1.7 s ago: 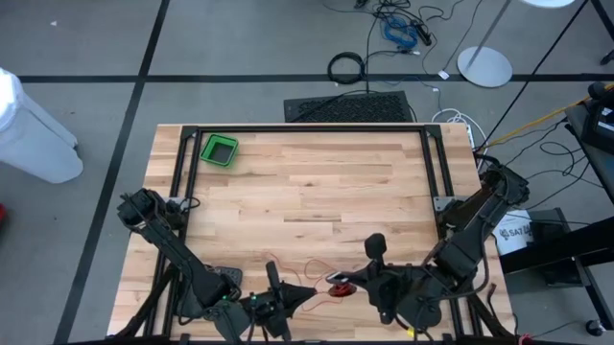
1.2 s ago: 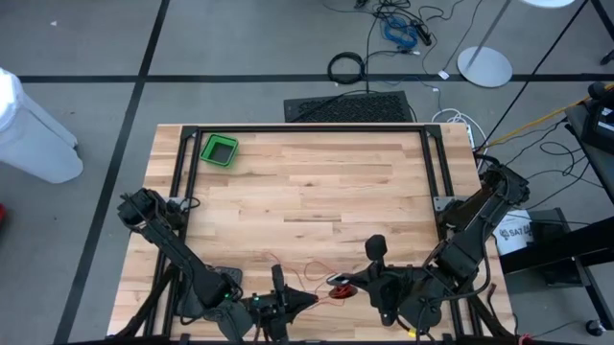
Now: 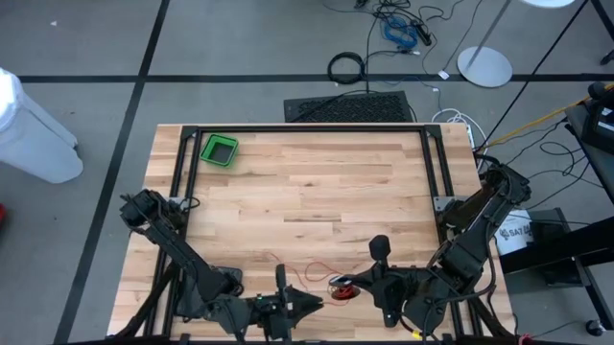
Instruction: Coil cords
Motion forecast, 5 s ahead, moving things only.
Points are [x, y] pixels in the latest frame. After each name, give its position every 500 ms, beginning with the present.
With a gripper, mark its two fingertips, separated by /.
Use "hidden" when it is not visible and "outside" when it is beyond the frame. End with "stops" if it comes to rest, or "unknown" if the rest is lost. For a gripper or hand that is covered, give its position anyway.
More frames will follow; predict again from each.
spool of red wire: [343, 287] [343, 285] [342, 283] [340, 281] [338, 278] [336, 275] [336, 275] [336, 276] [336, 276] [335, 273] [318, 271]
robot's left gripper: [322, 301]/[322, 306] [326, 296]/[326, 301] [326, 294]/[328, 307] [327, 290]/[330, 306] [324, 294]/[326, 310] [326, 286]/[329, 301] [327, 285]/[330, 300] [328, 282]/[331, 297] [329, 282]/[331, 294] [329, 279]/[329, 280] [309, 281]/[309, 281]
robot's right gripper: [350, 279]/[350, 279] [348, 275]/[348, 275] [348, 275]/[348, 275] [348, 275]/[348, 275] [348, 274]/[348, 274] [343, 267]/[343, 267] [343, 268]/[343, 268] [343, 268]/[343, 268] [343, 268]/[343, 268] [343, 268]/[343, 268] [355, 272]/[355, 265]

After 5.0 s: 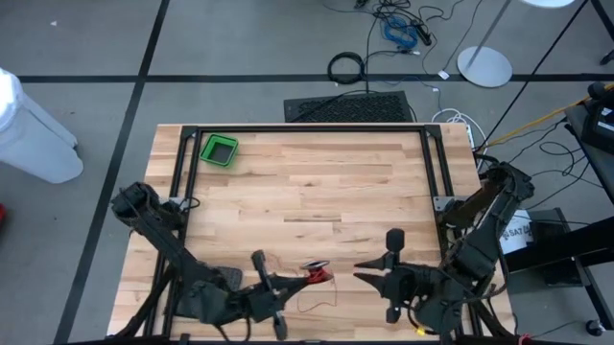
spool of red wire: [318, 271] [310, 271] [302, 270] [295, 269] [292, 272] [290, 278] [293, 299] [300, 292] [310, 289] [318, 303] [325, 316]
thin red wire: [306, 286] [304, 287] [301, 288] [299, 288] [303, 286] [308, 277] [314, 279] [323, 290] [330, 294] [325, 294] [320, 294]
robot's left gripper: [309, 281]/[309, 281] [292, 276]/[292, 276] [290, 276]/[290, 276] [288, 279]/[288, 279] [284, 280]/[284, 280] [282, 287]/[282, 287] [283, 307]/[283, 307] [290, 294]/[290, 294] [304, 293]/[304, 293] [316, 305]/[316, 305] [315, 318]/[315, 318]
robot's right gripper: [355, 272]/[355, 265] [325, 280]/[324, 269] [305, 287]/[302, 272] [295, 283]/[292, 269] [303, 274]/[303, 274] [324, 271]/[324, 271] [339, 271]/[339, 271] [347, 286]/[347, 286] [355, 300]/[355, 300] [340, 297]/[340, 297] [329, 292]/[329, 292]

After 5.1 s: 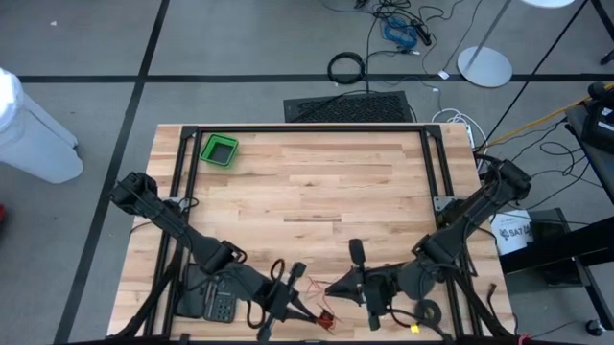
spool of red wire: [326, 319] [322, 331] [320, 342] [317, 343] [315, 339] [315, 327] [314, 314] [313, 310] [304, 317] [298, 322] [298, 322]
thin red wire: [319, 294] [317, 298] [316, 304] [310, 302] [310, 301] [312, 296] [313, 291] [312, 289] [310, 287] [306, 289] [304, 290]
robot's left gripper: [315, 321]/[315, 321] [309, 337]/[309, 337] outside outside outside [304, 328]/[304, 328] [304, 315]/[304, 315] [302, 317]/[302, 317] [292, 325]/[292, 325] [287, 329]/[287, 329] [287, 328]/[287, 329]
robot's right gripper: [326, 291]/[326, 291] [323, 302]/[323, 302] [316, 310]/[316, 310] [308, 309]/[308, 309] [312, 309]/[312, 309] [319, 295]/[319, 295] [321, 295]/[321, 295] [315, 292]/[314, 289] [305, 294]/[302, 288] [294, 295]/[291, 286] [290, 298]/[288, 293]

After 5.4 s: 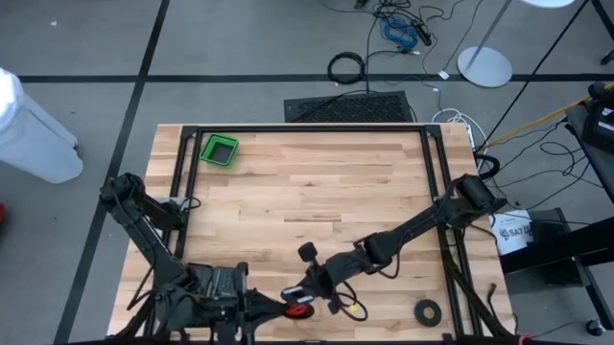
spool of red wire: [298, 303] [270, 282] [258, 282] [247, 282] [243, 280] [262, 285] [274, 321] [284, 310] [286, 306] stops
thin red wire: [303, 285] [305, 274] [309, 273] [313, 271] [318, 269] [321, 269] [322, 273] stops
robot's left gripper: [288, 311]/[288, 312] [261, 292]/[261, 292] [240, 293]/[240, 293] [223, 299]/[223, 299] [236, 293]/[236, 293] [254, 287]/[254, 287] [264, 328]/[264, 328] [273, 318]/[273, 318] [277, 313]/[277, 313] stops
robot's right gripper: [295, 289]/[295, 289] [318, 263]/[318, 263] [358, 245]/[358, 245] [380, 242]/[380, 242] [364, 245]/[364, 243] [334, 264]/[333, 256] [312, 300]/[308, 291] [291, 301]/[288, 292] [293, 312]/[288, 303] [290, 315]/[286, 308] [289, 312]/[289, 311]

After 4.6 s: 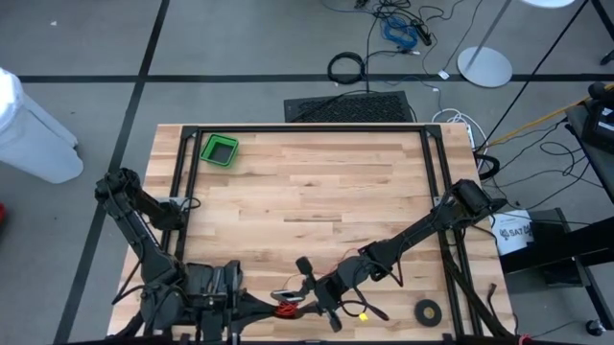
spool of red wire: [288, 304] [287, 306] [286, 301] [285, 293] [289, 282] [297, 308] [298, 308] [303, 304] [319, 306] [326, 309] [325, 317]
thin red wire: [324, 273] [324, 273] [330, 274] [334, 277] [337, 276] [339, 275] [341, 278] [342, 280] [342, 281] [341, 279] [337, 279]
robot's left gripper: [277, 312]/[277, 313] [276, 314]/[276, 314] [276, 311]/[276, 311] [276, 300]/[276, 300] [280, 291]/[280, 291] [289, 312]/[289, 313] [280, 325]/[280, 326] [295, 307]/[295, 307] [309, 308]/[308, 308] [316, 311]/[316, 311] [314, 319]/[314, 319]
robot's right gripper: [290, 315]/[286, 309] [291, 309]/[291, 309] [318, 281]/[318, 281] [341, 298]/[341, 298] [350, 303]/[350, 303] [349, 291]/[349, 291] [354, 296]/[354, 296] [362, 306]/[362, 306] [354, 310]/[354, 310] [338, 306]/[338, 306] [320, 300]/[320, 300]

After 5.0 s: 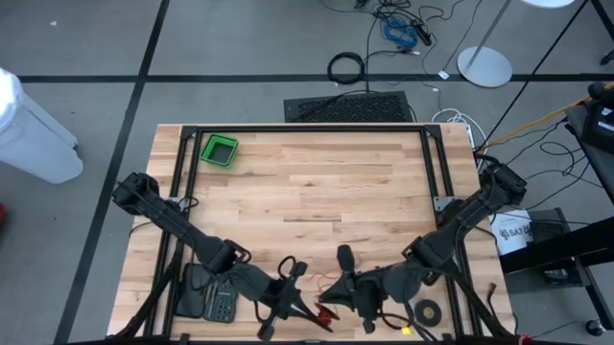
spool of red wire: [325, 317] [317, 331] [311, 342] [309, 343] [307, 343] [310, 342] [316, 340] [316, 343] [311, 343] hidden [305, 342]
robot's left gripper: [314, 319]/[314, 319] [308, 336]/[308, 336] outside outside outside [297, 343]/outside [305, 342]/[305, 342] outside outside outside outside
robot's right gripper: [320, 300]/[320, 300] [317, 301]/[317, 301] [310, 309]/[310, 309] [305, 307]/[305, 307] [310, 308]/[310, 308] [309, 311]/[309, 311] [306, 307]/[306, 307] [302, 297]/[302, 297] [302, 302]/[302, 302] [308, 310]/[308, 310] [312, 312]/[312, 312]

